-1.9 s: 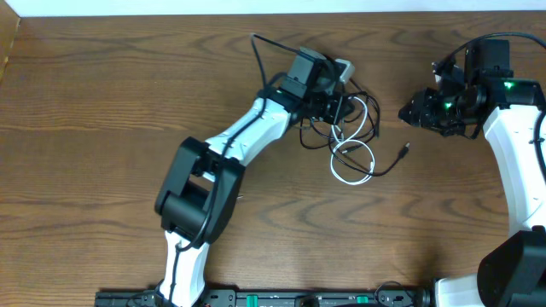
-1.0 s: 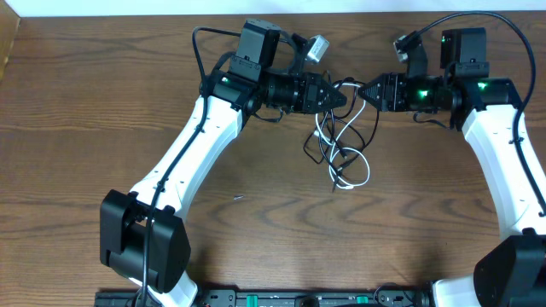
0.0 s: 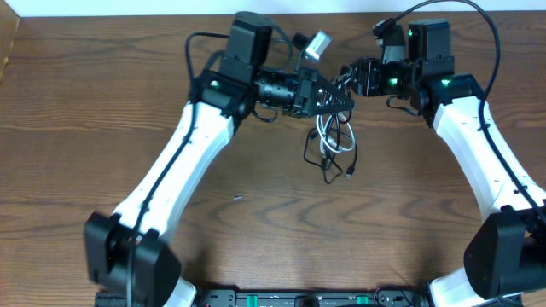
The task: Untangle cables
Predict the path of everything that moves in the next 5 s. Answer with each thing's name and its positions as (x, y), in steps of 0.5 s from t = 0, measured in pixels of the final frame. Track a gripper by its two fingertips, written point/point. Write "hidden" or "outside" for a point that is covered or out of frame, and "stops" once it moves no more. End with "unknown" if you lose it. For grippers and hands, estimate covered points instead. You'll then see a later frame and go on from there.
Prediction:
white cable: (335, 125) (307, 121) (304, 121) (304, 118) (301, 126) (291, 149) (291, 164) (299, 165) (309, 151) (305, 152) (302, 153)
long black cable: (331, 139) (313, 124) (305, 123) (302, 121) (294, 126) (282, 143) (289, 159) (305, 155) (314, 136) (309, 136) (305, 136)
short black cable: (339, 136) (312, 131) (309, 125) (308, 120) (301, 125) (291, 145) (291, 163) (299, 162) (312, 147) (310, 149) (308, 151)
robot's left gripper: (352, 104)/(352, 104) (317, 80)/(317, 80) (310, 76)/(311, 76) (311, 72)/(311, 71) (300, 80)/(302, 79) (275, 104)/(289, 104) (304, 151)/(309, 153) (311, 140)/(312, 140) (309, 75)/(310, 74) (301, 67)/(302, 67) (300, 67)/(301, 66)
robot's right gripper: (343, 72)/(358, 71) (381, 99)/(381, 99) (327, 87)/(338, 83) (301, 73)/(306, 68) (362, 102)/(362, 102) (382, 110)/(382, 110) (405, 114)/(405, 114) (395, 117)/(397, 117) (344, 127)/(353, 123) (318, 138)/(325, 134) (289, 157)/(296, 153)

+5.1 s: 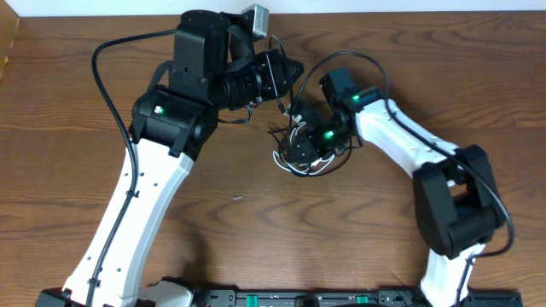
long black cable: (304, 136) (302, 145) (300, 151) (302, 153) (305, 153) (306, 153) (306, 153) (307, 153) (309, 149) (315, 130) (311, 124)
robot's left gripper: (300, 67)/(301, 67) (285, 76)/(287, 76) (255, 123)/(283, 119) (245, 136)/(274, 134) (261, 169)/(282, 167) (283, 180)/(297, 177) (285, 161)/(300, 163) (284, 160)/(295, 172) (288, 168)/(288, 170) (301, 120)/(302, 120) (298, 110)/(299, 110)
robot's right gripper: (287, 159)/(291, 156) (288, 162)/(288, 162) (299, 153)/(299, 153) (345, 108)/(350, 108) (360, 110)/(373, 110) (360, 110)/(375, 110) (362, 111)/(378, 111) (363, 113)/(379, 113) (362, 113)/(380, 113) (357, 110)/(375, 110) (339, 104)/(353, 103)

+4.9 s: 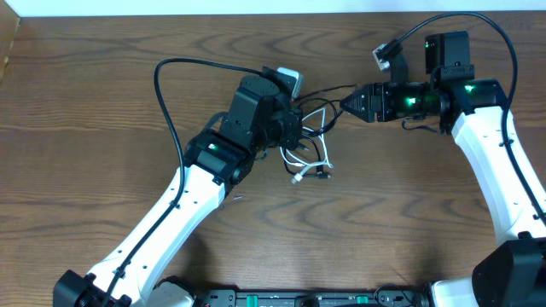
white cable: (307, 148) (306, 148) (305, 148) (311, 148) (318, 148) (316, 139) (278, 133) (232, 127) (243, 126) (266, 126) (274, 126)
long black cable: (311, 125) (311, 123) (311, 121) (327, 119) (347, 116) (371, 127) (324, 138) (259, 150) (253, 151) (259, 151) (258, 152)
short black cable: (306, 148) (305, 148) (305, 148) (302, 139) (298, 128) (296, 117) (270, 105) (238, 94) (250, 96) (269, 100) (271, 102)
robot's left gripper: (299, 110)/(300, 111) (293, 107)/(294, 107) (295, 108)/(297, 109) (311, 120)/(313, 120) (280, 116)/(282, 116) (270, 107)/(271, 107) (242, 74)/(243, 75) (194, 69)/(195, 69) (231, 75)/(233, 74) (262, 76)/(263, 76) (265, 76)/(266, 76)
robot's right gripper: (342, 104)/(356, 102) (327, 109)/(339, 111) (315, 118)/(322, 120) (331, 131)/(331, 131) (413, 119)/(413, 119) (467, 155)/(467, 155) (503, 179)/(503, 179) (500, 189)/(500, 189) (378, 117)/(399, 114) (310, 110)/(325, 94) (313, 101)/(313, 101)

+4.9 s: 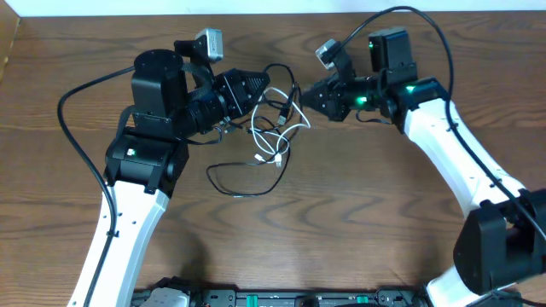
white cable: (274, 126) (273, 124) (274, 128) (276, 133) (276, 133) (273, 124) (316, 109) (326, 106) (316, 112) stops
long black cable: (258, 153) (258, 152) (258, 153) (257, 153) (257, 153) (255, 149) (304, 140) (325, 137) (326, 137) (334, 142) (351, 153)
short black cable: (271, 102) (269, 101) (269, 105) (270, 109) (270, 109) (265, 104) (313, 111) (328, 118) (321, 125) (318, 130) (320, 132)
robot's left gripper: (266, 77)/(267, 76) (258, 73)/(259, 72) (267, 78)/(268, 78) (267, 78)/(268, 78) (267, 78)/(268, 77) (266, 79)/(267, 78) (251, 71)/(252, 70) (256, 81)/(259, 79) (272, 88)/(287, 89) (268, 89)/(288, 94) (258, 97)/(280, 101)
robot's right gripper: (303, 99)/(304, 98) (337, 96)/(351, 95) (292, 105)/(302, 94) (307, 103)/(314, 93) (285, 114)/(290, 104) (297, 102)/(297, 102) (390, 115)/(390, 115) (355, 103)/(355, 103) (363, 84)/(363, 84) (488, 74)/(488, 74) outside

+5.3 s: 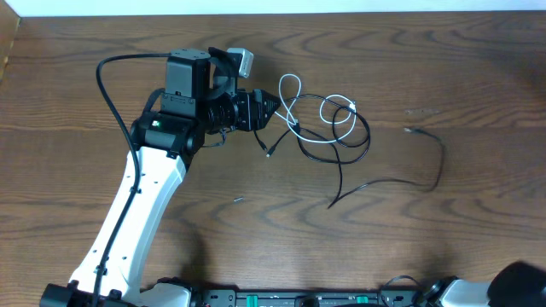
white cable: (314, 114) (314, 113) (314, 113) (314, 113) (314, 113) (314, 113) (311, 131) (322, 147) stops
long black cable: (362, 160) (336, 156) (334, 155) (334, 155) (331, 157) (310, 142) (430, 132) (479, 99) (443, 59) (401, 54) (385, 49)
short black cable: (322, 133) (322, 133) (322, 133) (322, 133) (322, 133) (324, 134) (339, 152) (353, 163) (366, 152) (352, 146) (357, 145)
robot's left gripper: (257, 98)/(279, 102) (253, 98)/(275, 102) (234, 97)/(258, 98) (229, 101)/(252, 100) (229, 102)/(252, 100) (225, 102)/(249, 101) stops
robot's right gripper: outside (483, 95)/(511, 113) (373, 111)/(403, 102) (317, 149)/(334, 136) (313, 159)/(315, 157) (302, 127)/(302, 127) (501, 21)/(501, 21) outside outside outside outside

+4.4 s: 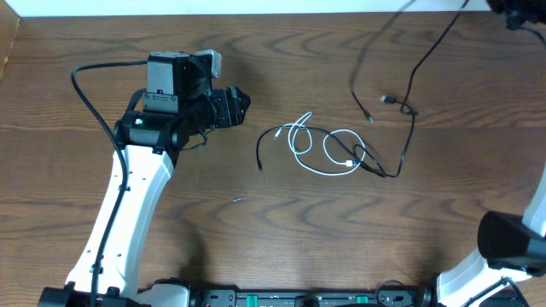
white cable: (322, 148) (322, 148) (322, 148) (322, 148) (322, 148) (322, 148) (322, 148) (322, 148) (322, 148) (316, 126) (285, 113)
long black cable: (404, 55) (389, 50) (373, 46) (386, 48) (514, 78) (532, 90) (523, 99) (517, 104) stops
short black cable: (352, 147) (356, 145) (360, 144) (363, 142) (363, 142) (363, 142) (363, 142) (363, 142) (363, 142) (362, 145) (352, 142)
robot's left gripper: (225, 102)/(248, 101) (224, 102)/(248, 100) (223, 102)/(247, 100) (223, 102)/(247, 100) (223, 102)/(247, 100) (222, 102)/(247, 100) (236, 105)/(264, 107) (285, 123)/(312, 131) (300, 132)/(303, 132) (293, 77)/(295, 78) (263, 62)/(265, 63)
robot's right gripper: outside outside (387, 4)/(387, 4) outside outside outside outside (509, 47)/(540, 76) (485, 47)/(519, 71) (452, 59)/(485, 70) (385, 72)/(414, 65)

